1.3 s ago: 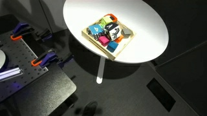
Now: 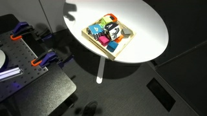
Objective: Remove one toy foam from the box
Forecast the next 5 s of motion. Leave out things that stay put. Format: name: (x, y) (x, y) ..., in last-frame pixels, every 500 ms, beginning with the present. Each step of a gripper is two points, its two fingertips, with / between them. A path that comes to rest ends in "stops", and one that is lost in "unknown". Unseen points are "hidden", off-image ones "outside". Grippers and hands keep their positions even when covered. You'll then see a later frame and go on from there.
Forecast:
robot gripper: outside outside outside outside outside (107, 11)/(94, 3) (113, 22)/(102, 14) (116, 32)/(106, 24) (114, 34)/(106, 27) (112, 32)/(108, 28) (114, 25)/(109, 24)

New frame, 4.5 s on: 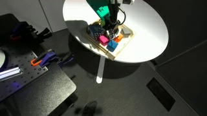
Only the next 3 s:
black and white foam cube with letter A: (112, 31) (114, 29) (109, 19) (104, 7) (96, 6) (89, 12) (86, 11)
robot gripper: (112, 32)/(108, 28) (114, 26)/(109, 24) outside outside outside outside (102, 8)/(91, 0)

